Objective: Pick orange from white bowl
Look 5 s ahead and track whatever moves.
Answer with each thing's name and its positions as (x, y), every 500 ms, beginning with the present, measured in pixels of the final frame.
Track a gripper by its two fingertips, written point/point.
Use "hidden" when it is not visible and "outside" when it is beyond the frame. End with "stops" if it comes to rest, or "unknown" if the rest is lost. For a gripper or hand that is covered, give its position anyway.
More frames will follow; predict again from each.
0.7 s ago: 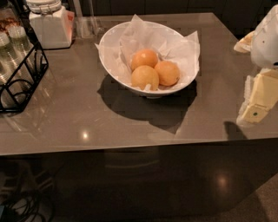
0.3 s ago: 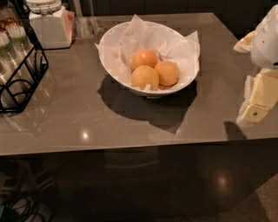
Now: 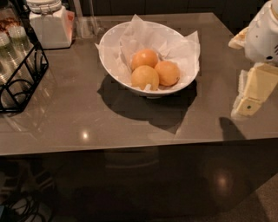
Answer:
robot gripper: (236, 116)/(230, 45) (225, 106)/(220, 40) (214, 91)/(210, 34) (206, 79)/(204, 28) (205, 75)/(206, 24) (195, 77)/(196, 31) (185, 76)/(185, 39) (181, 72)/(181, 47) (174, 72)/(174, 49) (167, 73)/(166, 51) (165, 77)/(164, 55)

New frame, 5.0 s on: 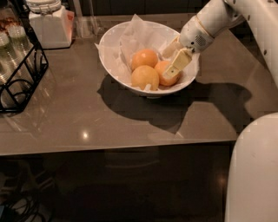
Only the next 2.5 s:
orange: (167, 73) (167, 73) (167, 73) (167, 73) (167, 73) (175, 59)
robot gripper: (165, 77)/(164, 55) (166, 82)/(165, 60) (165, 84)/(165, 63) (164, 84)/(165, 65) (165, 84)/(165, 65) (173, 71)/(174, 51)

